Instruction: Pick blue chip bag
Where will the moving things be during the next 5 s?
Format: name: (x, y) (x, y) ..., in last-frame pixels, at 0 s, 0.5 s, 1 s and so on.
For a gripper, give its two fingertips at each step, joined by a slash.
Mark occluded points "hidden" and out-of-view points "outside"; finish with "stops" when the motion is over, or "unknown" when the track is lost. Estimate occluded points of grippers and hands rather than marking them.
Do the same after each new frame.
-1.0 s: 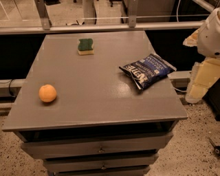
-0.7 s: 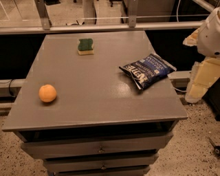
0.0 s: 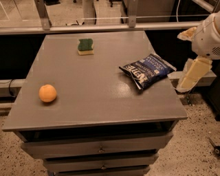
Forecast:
blue chip bag: (148, 71) (148, 71) (147, 70) (146, 69) (145, 68) (145, 68) (145, 68) (145, 68) (145, 68) (144, 68) (143, 67)
robot gripper with yellow fingers: (179, 90)/(178, 37) (170, 83)/(173, 39) (156, 79)/(160, 49) (147, 75)/(151, 58) (146, 71)/(151, 59) (146, 71)/(151, 59) (146, 70)/(151, 59) (146, 70)/(151, 59) (146, 70)/(151, 59) (145, 72)/(150, 54) (143, 74)/(149, 49)

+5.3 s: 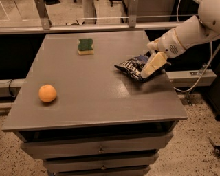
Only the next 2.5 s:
blue chip bag: (143, 67) (143, 67) (143, 67) (141, 68) (132, 62) (123, 56)
robot gripper with yellow fingers: (142, 75)/(148, 45) (143, 76)/(147, 47) (142, 76)/(146, 53) (142, 69)/(145, 57) (134, 60)/(137, 52) (127, 53)/(130, 46)

